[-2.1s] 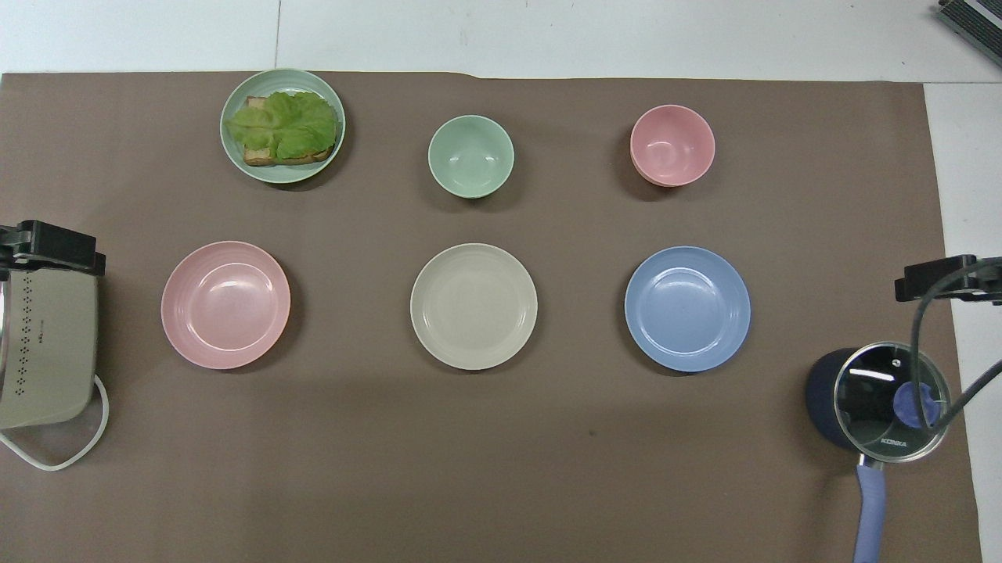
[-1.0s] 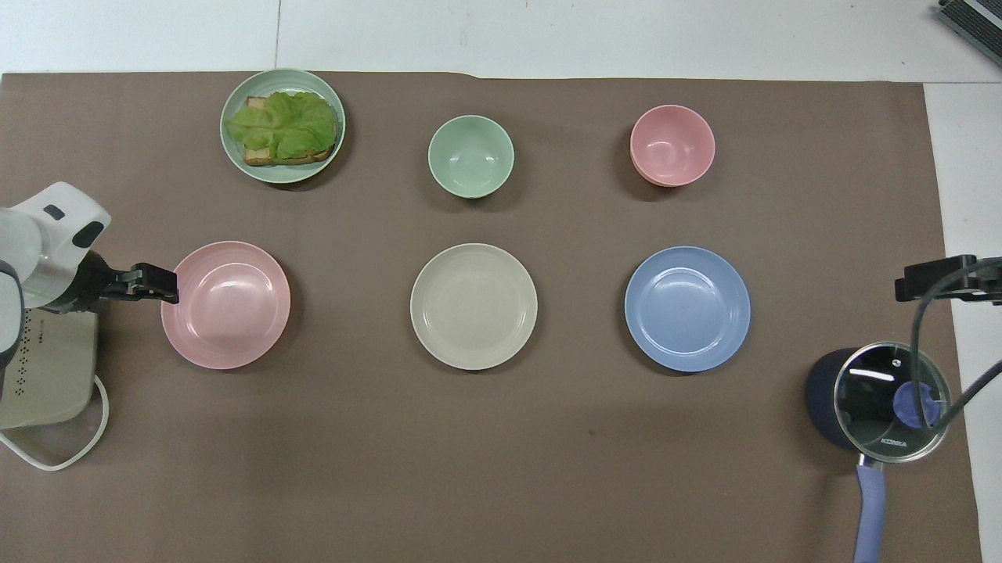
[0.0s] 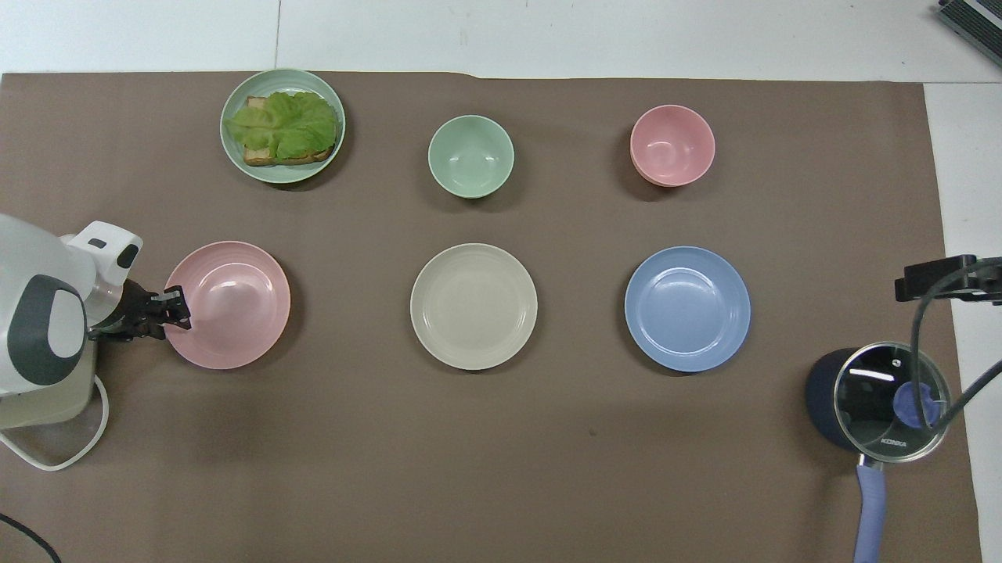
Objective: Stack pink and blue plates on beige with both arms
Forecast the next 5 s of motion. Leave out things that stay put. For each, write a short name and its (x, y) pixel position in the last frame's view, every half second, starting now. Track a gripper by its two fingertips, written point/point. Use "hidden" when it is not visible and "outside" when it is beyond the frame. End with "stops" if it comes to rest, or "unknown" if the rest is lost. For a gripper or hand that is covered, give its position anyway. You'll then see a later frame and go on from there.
pink plate: (225, 305) (240, 304) (268, 272) (382, 276) (450, 289) (472, 295) (472, 297) stops
robot's left gripper: (186, 320)/(158, 331) (176, 331)/(173, 332) (198, 303)/(196, 305) (321, 306)/(319, 308) (398, 316)/(395, 317) (419, 321)/(416, 322) (424, 315)/(408, 324) (418, 291)/(369, 319) (276, 250)/(215, 276) (148, 251)/(69, 259) (103, 247)/(14, 252)

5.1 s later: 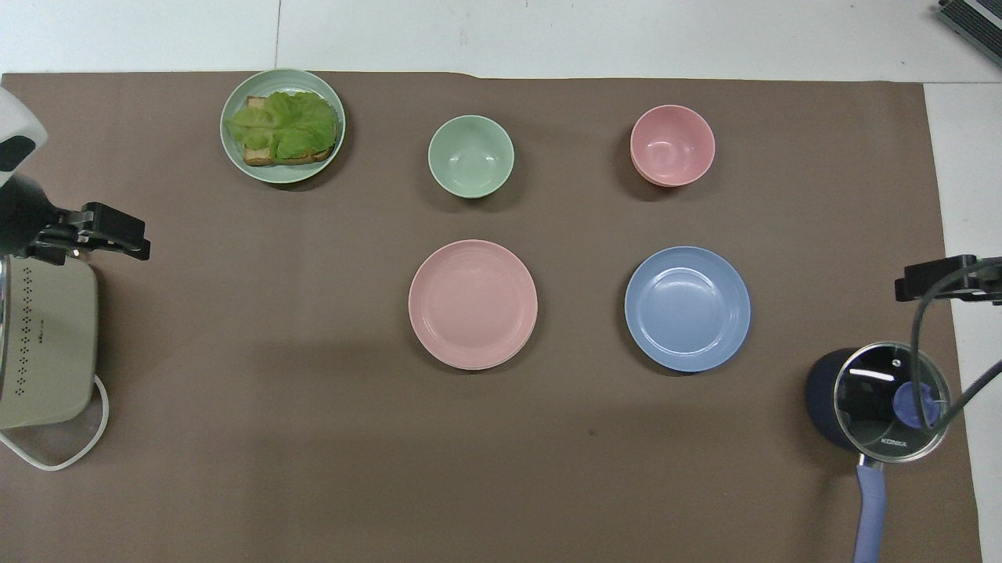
robot's right gripper: (996, 293)/(904, 289) (996, 293)/(904, 289) (996, 293)/(904, 289) (996, 293)/(904, 289) (996, 293)/(904, 289) (996, 293)/(904, 289) (996, 293)/(904, 289) (996, 293)/(904, 289) (996, 293)/(904, 289) (996, 286)/(905, 283) (901, 276)/(827, 274)

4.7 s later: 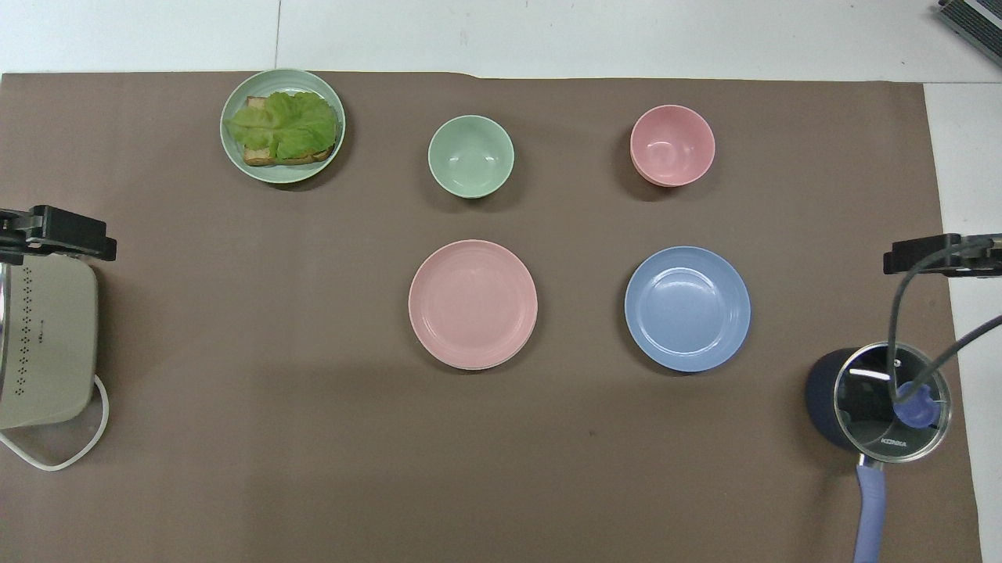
blue plate: (687, 308) (687, 308) (687, 308) (687, 308) (687, 308) (684, 306) (681, 301) (596, 304) (494, 311) (482, 313) (481, 310)
robot's right gripper: (973, 266)/(886, 263) (845, 281)/(781, 281) (784, 302)/(729, 302) (769, 313)/(718, 313) (758, 316)/(726, 315) (744, 305)/(737, 305) (738, 290)/(735, 291) (638, 304)/(635, 304) (559, 315)/(555, 315) (545, 317)/(542, 317) (550, 313)/(541, 313)

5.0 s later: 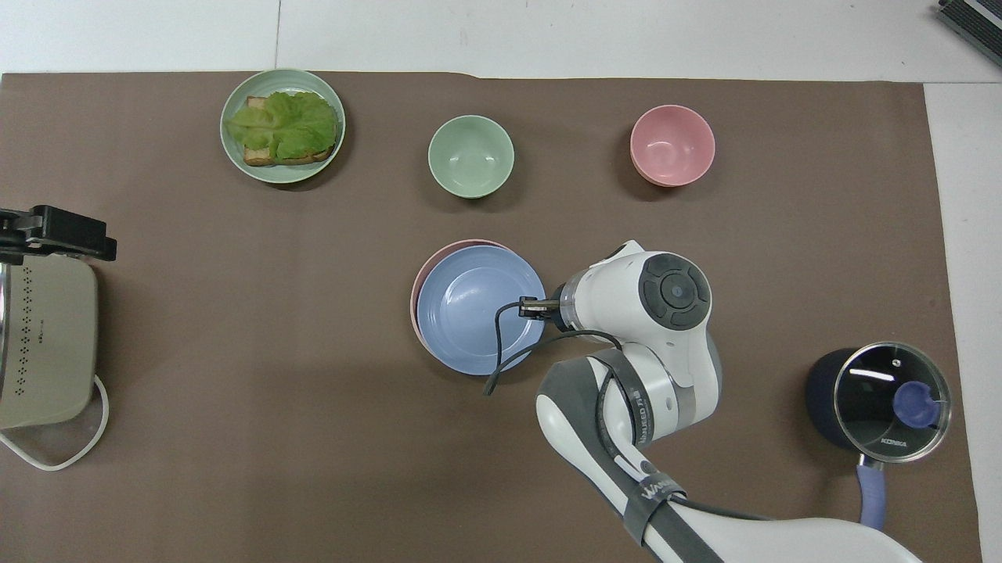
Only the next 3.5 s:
robot's right gripper: (552, 313)/(541, 312) (611, 281)/(557, 281) (736, 264)/(670, 257) (856, 268)/(782, 257) (969, 268)/(878, 261) (975, 282)/(882, 277) (973, 292)/(881, 289) (970, 298)/(878, 295)

